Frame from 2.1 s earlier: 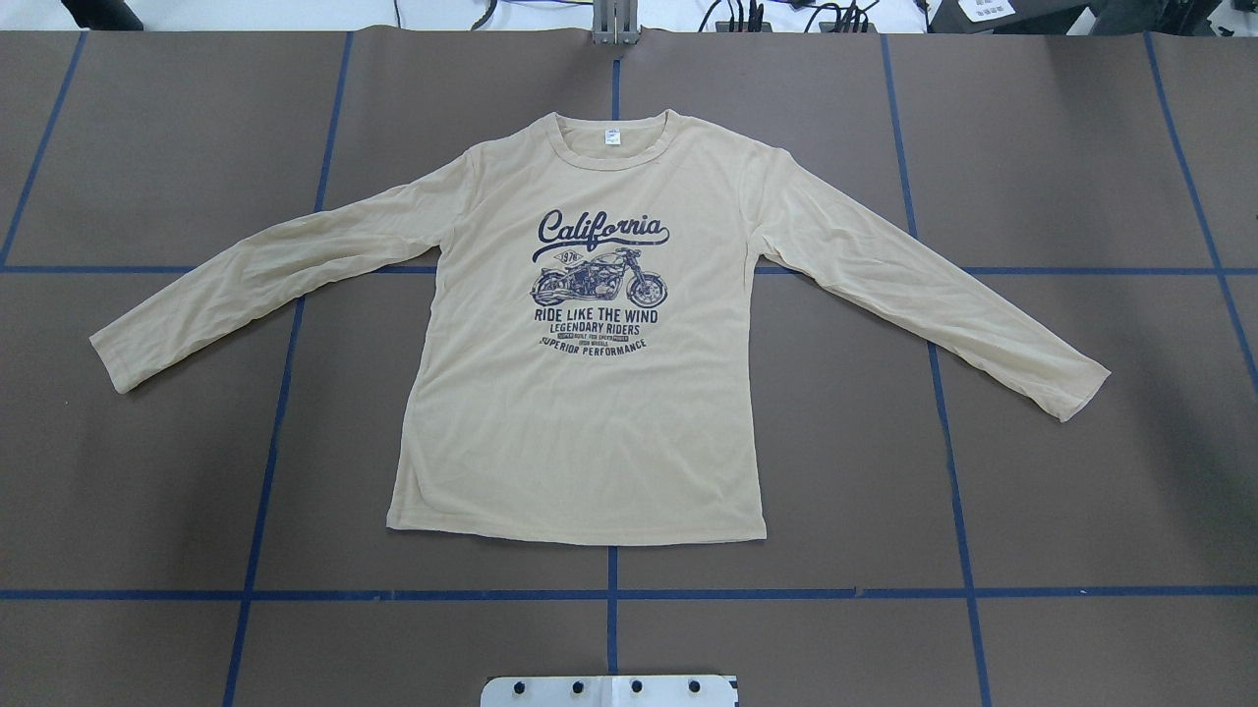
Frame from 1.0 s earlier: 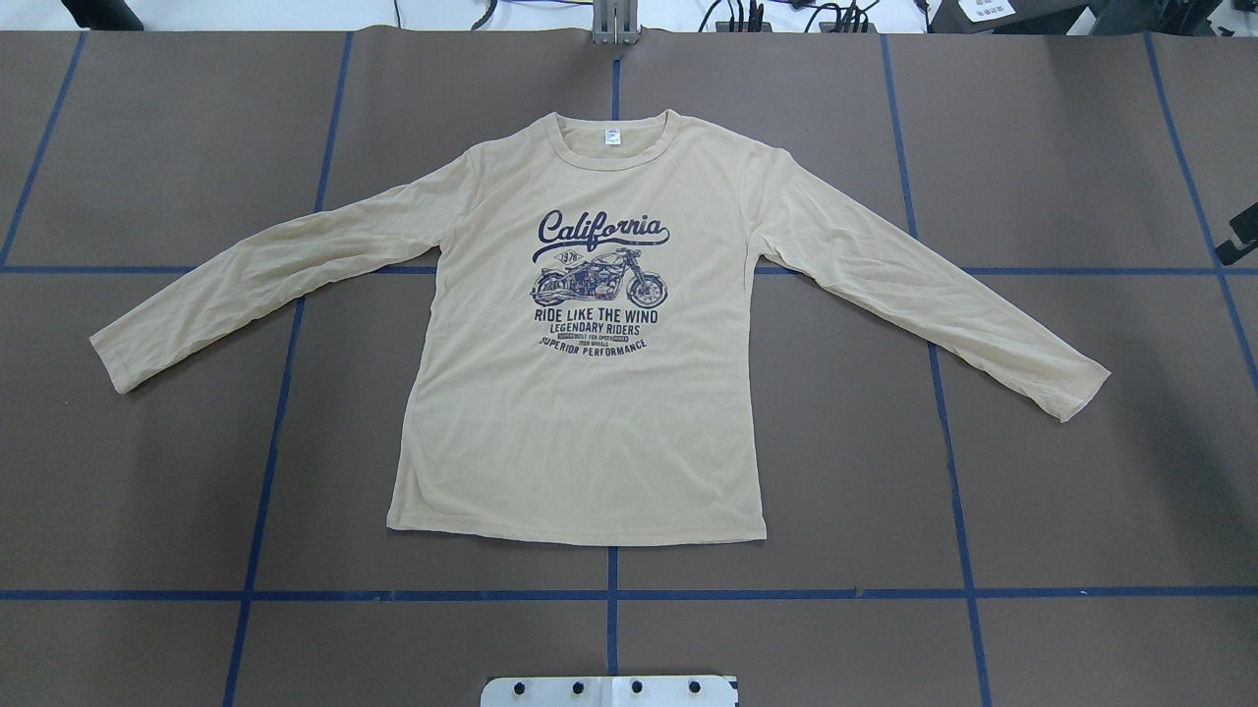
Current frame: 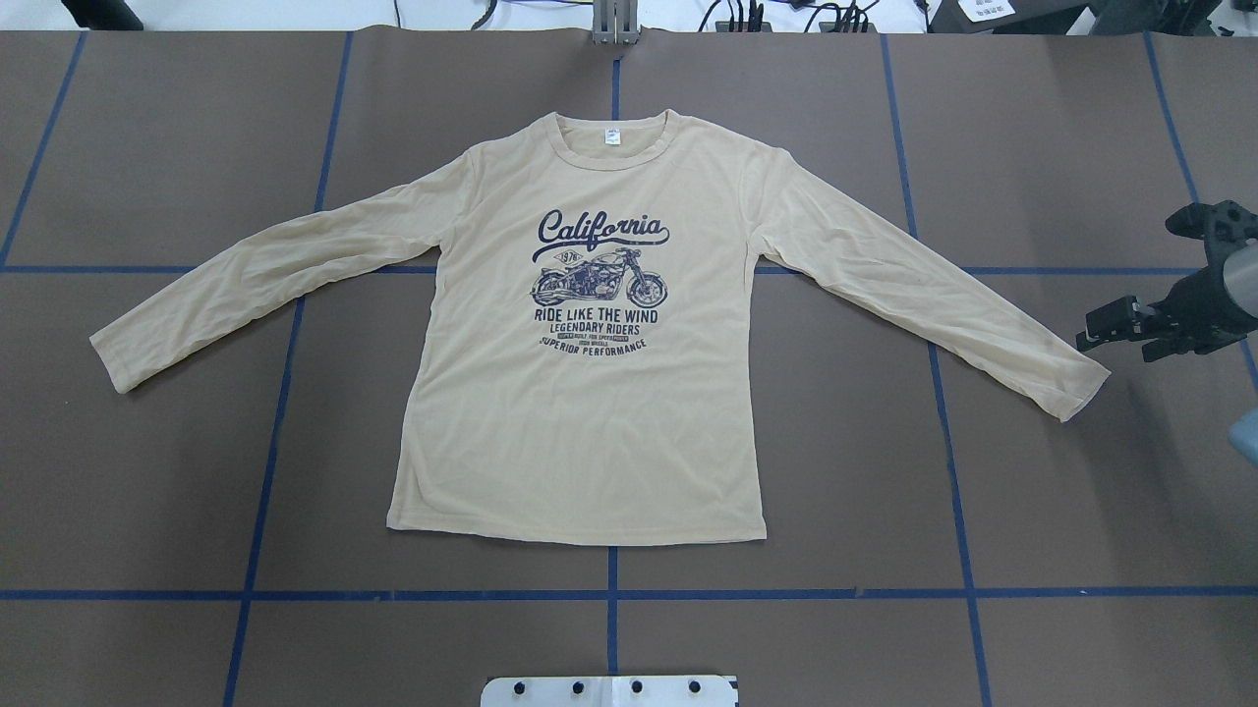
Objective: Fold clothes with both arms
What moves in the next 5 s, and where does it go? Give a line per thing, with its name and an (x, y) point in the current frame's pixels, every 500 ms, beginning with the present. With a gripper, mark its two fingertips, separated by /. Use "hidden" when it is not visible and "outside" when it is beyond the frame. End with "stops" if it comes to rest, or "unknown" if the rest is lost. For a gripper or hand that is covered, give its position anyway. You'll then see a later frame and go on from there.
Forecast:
beige long-sleeve shirt: (592, 324) (592, 324) (592, 324) (592, 324) (584, 323) (567, 324) (554, 326) (541, 328) stops
robot's left gripper: outside outside outside outside outside outside outside outside outside/(12, 253) (20, 261)/(73, 272) (51, 280)/(98, 289)
robot's right gripper: (1081, 343)/(1144, 353) (1074, 359)/(1130, 366) (1076, 365)/(1118, 370) (1089, 367)/(1089, 367) (999, 303)/(999, 303) (772, 168)/(773, 168) (488, 130)/(488, 130) (377, 146)/(409, 157) (372, 91)/(453, 129) (625, 143)/(697, 180) (802, 170)/(871, 201)

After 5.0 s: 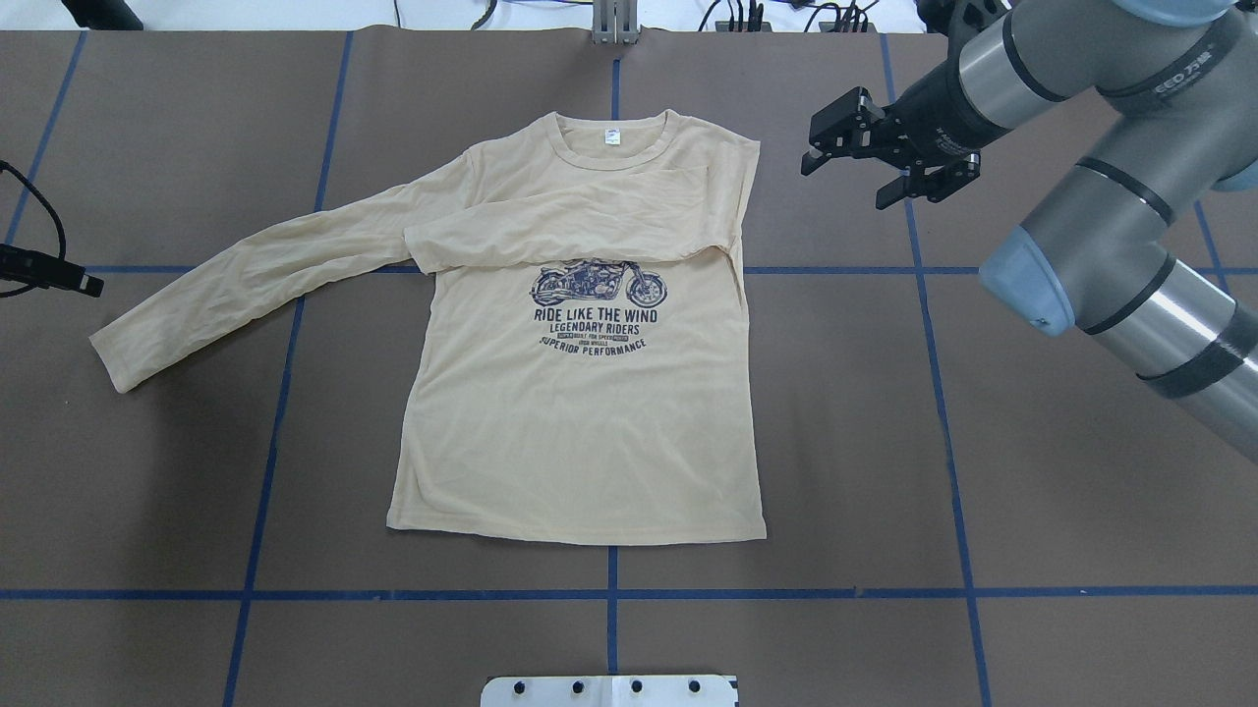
beige long-sleeve shirt: (539, 328) (539, 328) (539, 328) (539, 328) (539, 328) (540, 328) (552, 328) (574, 330) (583, 333) stops
robot's left gripper: (52, 281)/(99, 290) (71, 304)/(113, 311) (79, 323)/(116, 329) (79, 336)/(110, 341) (86, 343)/(113, 347) (110, 348)/(110, 348) (182, 315)/(182, 315) (443, 233)/(443, 233) (654, 222)/(655, 222) (700, 228)/(742, 198) (645, 248)/(705, 204)
robot's right gripper: (804, 170)/(873, 201) (822, 177)/(890, 208) (820, 181)/(888, 211) (815, 188)/(883, 217) (814, 189)/(882, 218) (816, 190)/(884, 219) (851, 190)/(918, 218) (968, 211)/(1035, 227) (1017, 215)/(1084, 227) (1001, 213)/(1068, 231) (857, 307)/(924, 343)

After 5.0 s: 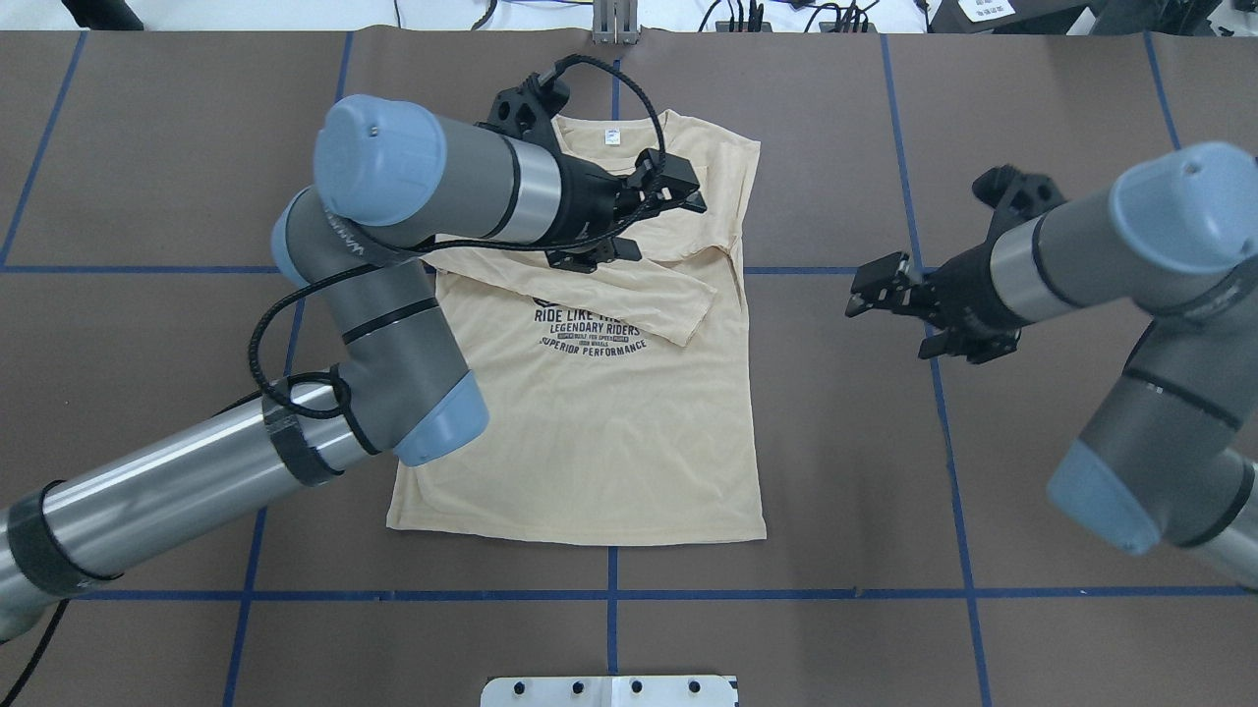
robot's left gripper: (642, 248)/(701, 205) (573, 257)/(630, 221) (567, 257)/(625, 221) stops
robot's right gripper: (852, 312)/(919, 349) (742, 471)/(804, 516) (735, 500)/(794, 546) (735, 510)/(790, 553) (740, 520)/(772, 546) (755, 532)/(755, 532) (758, 531)/(758, 531) (746, 521)/(773, 544) (737, 515)/(784, 554) (741, 521)/(775, 550) (757, 535)/(758, 535)

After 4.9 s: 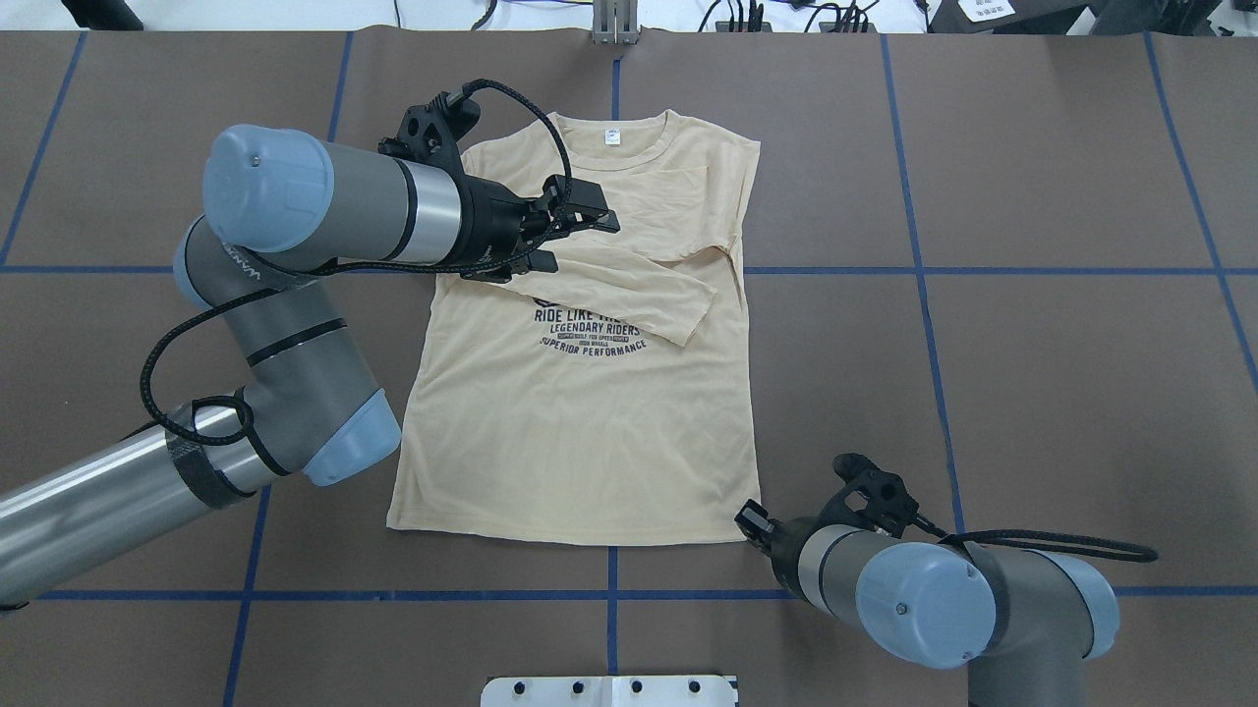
robot's left gripper: (559, 261)/(615, 224) (542, 273)/(597, 237) (427, 398)/(481, 371) (364, 471)/(415, 451) (348, 502)/(399, 483) (363, 529)/(408, 512) (372, 532)/(412, 517) (379, 530)/(409, 519) (397, 526)/(397, 526) (398, 523)/(398, 523) (386, 536)/(386, 535)
robot's right gripper: (751, 530)/(764, 541) (757, 530)/(757, 531) (761, 528)/(762, 528) (761, 528)/(762, 528) (761, 529)/(762, 529) (761, 529)/(761, 529) (762, 530)/(762, 530) (762, 530)/(762, 531) (761, 530)/(762, 531) (760, 527)/(760, 528) (779, 525)/(780, 525)

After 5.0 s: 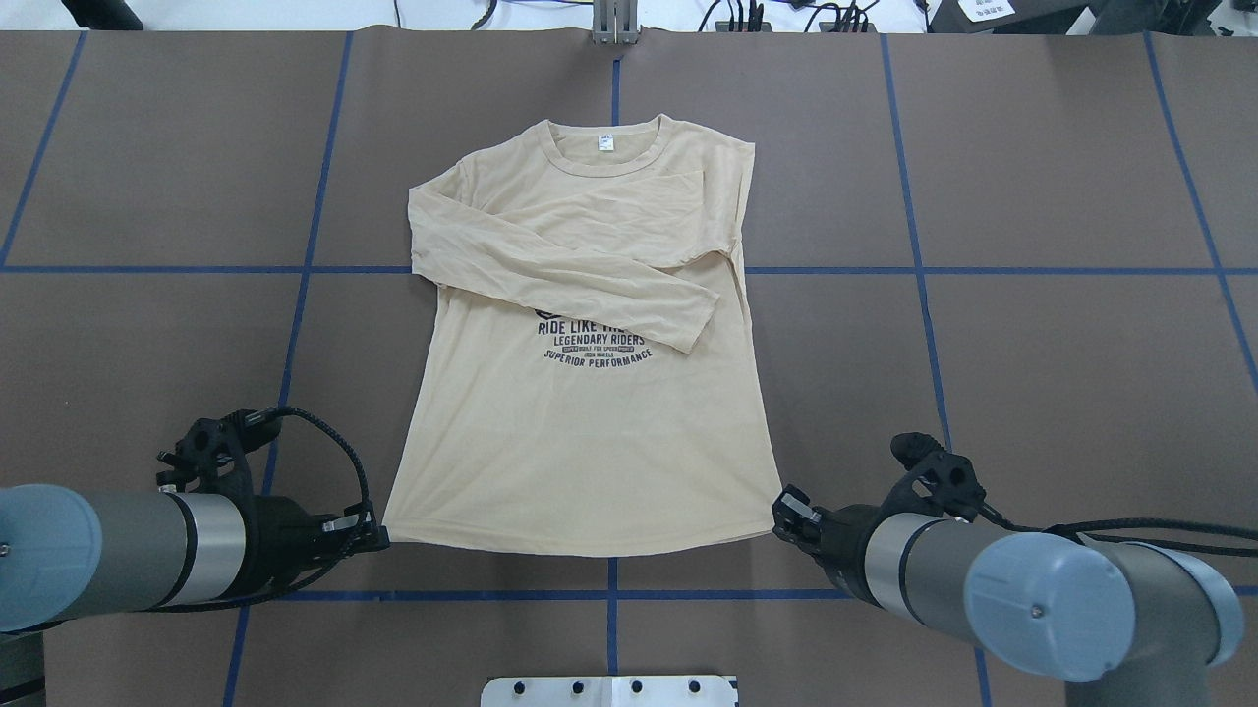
beige long-sleeve shirt: (584, 344) (591, 373) (592, 352) (590, 300) (592, 281) (589, 274) stops
robot's left gripper: (386, 536)/(386, 536) (380, 558)/(381, 558) (387, 501)/(388, 501) (406, 359)/(406, 359) (397, 258)/(397, 258) (415, 201)/(416, 201) (413, 186)/(413, 186) (408, 186)/(408, 186) (404, 189)/(405, 189) (375, 176)/(404, 164) (363, 151)/(395, 136)
robot's right gripper: (780, 525)/(781, 526) (822, 522)/(823, 523) (826, 429)/(827, 429) (812, 304)/(812, 305) (796, 220)/(797, 220) (759, 183)/(759, 184) (753, 172)/(754, 172) (749, 164)/(750, 164) (750, 161)/(753, 163) (735, 134)/(763, 154) (733, 124)/(783, 166)

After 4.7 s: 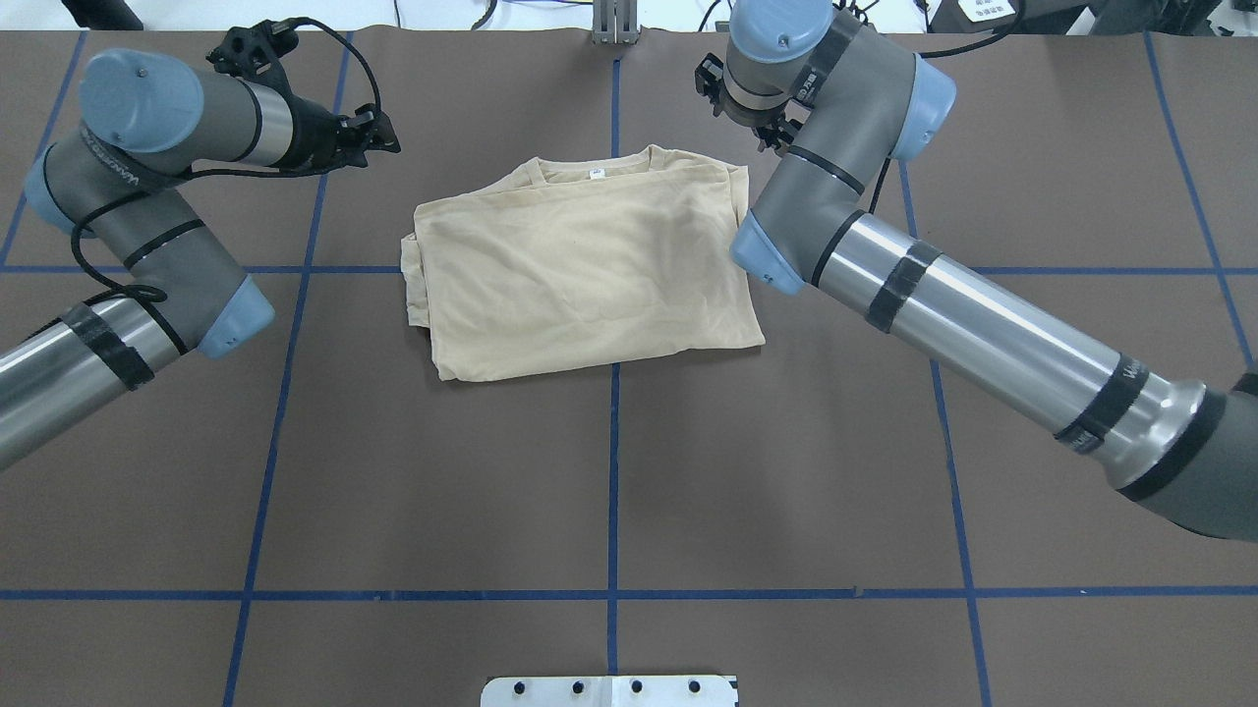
beige long-sleeve shirt: (584, 267) (584, 267) (584, 267) (584, 267) (584, 267) (584, 267) (584, 267) (584, 267) (594, 274) (616, 299) (651, 350)
robot's left gripper: (368, 160)/(398, 147) (361, 149)/(396, 132) (357, 152)/(393, 134) (346, 157)/(382, 141) (339, 157)/(375, 142) (338, 154)/(375, 138) (338, 153)/(374, 138) (337, 154)/(374, 139) (338, 155)/(375, 140) (344, 158)/(380, 142) (355, 167)/(391, 151)
robot's right gripper: (726, 118)/(764, 147) (748, 153)/(799, 201) (751, 234)/(797, 294) (733, 272)/(772, 334) (746, 290)/(784, 347) (748, 296)/(783, 348) (745, 309)/(779, 357) (753, 323)/(770, 346) (763, 331)/(764, 333) (804, 386)/(805, 387) (801, 511)/(802, 512)

